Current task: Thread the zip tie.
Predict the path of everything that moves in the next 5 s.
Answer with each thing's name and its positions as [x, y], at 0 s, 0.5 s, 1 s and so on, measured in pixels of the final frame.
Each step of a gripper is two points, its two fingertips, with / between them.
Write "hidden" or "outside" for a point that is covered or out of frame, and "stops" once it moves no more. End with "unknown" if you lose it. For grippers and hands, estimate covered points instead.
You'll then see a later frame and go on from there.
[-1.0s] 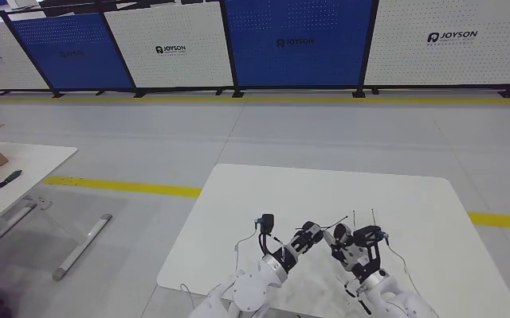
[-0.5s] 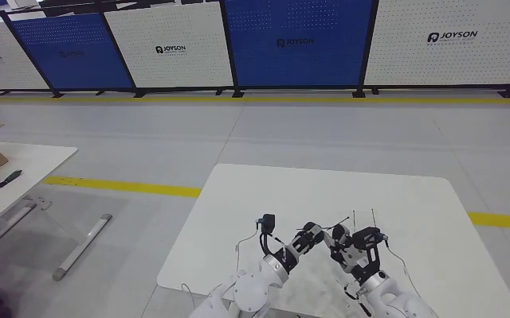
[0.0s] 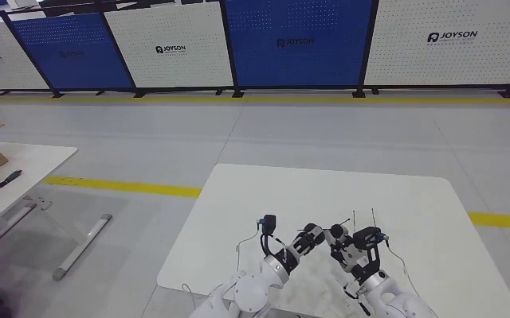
robot's right gripper: [321, 230]/[331, 226] [324, 229]/[328, 227] [324, 228]/[324, 228] [322, 230]/[322, 230] [320, 232]/[321, 232] [317, 236]/[331, 230] [318, 242]/[352, 231] [322, 233]/[337, 228] [318, 233]/[329, 228] [320, 229]/[327, 227] [323, 228]/[323, 228]

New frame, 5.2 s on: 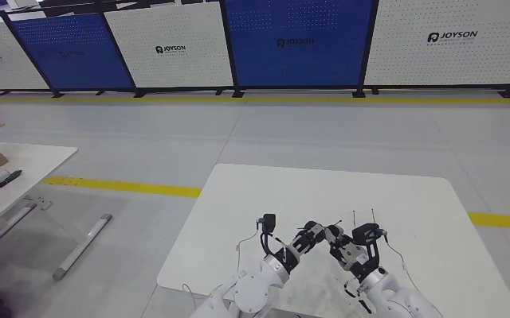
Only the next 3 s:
black zip tie: [321, 227] [321, 227] [319, 227] [315, 225] [309, 220] [303, 218] [298, 219]
robot's left gripper: [321, 223]/[321, 223] [323, 223]/[323, 223] [325, 223]/[325, 223] [323, 222]/[323, 221] [317, 216]/[317, 216] [305, 211]/[305, 211] [303, 213]/[303, 213]
robot's right gripper: [323, 228]/[324, 228] [322, 229]/[323, 229] [322, 231]/[322, 231] [321, 232]/[321, 231] [322, 229]/[329, 226] [376, 229]/[401, 229] [394, 229]/[414, 232]

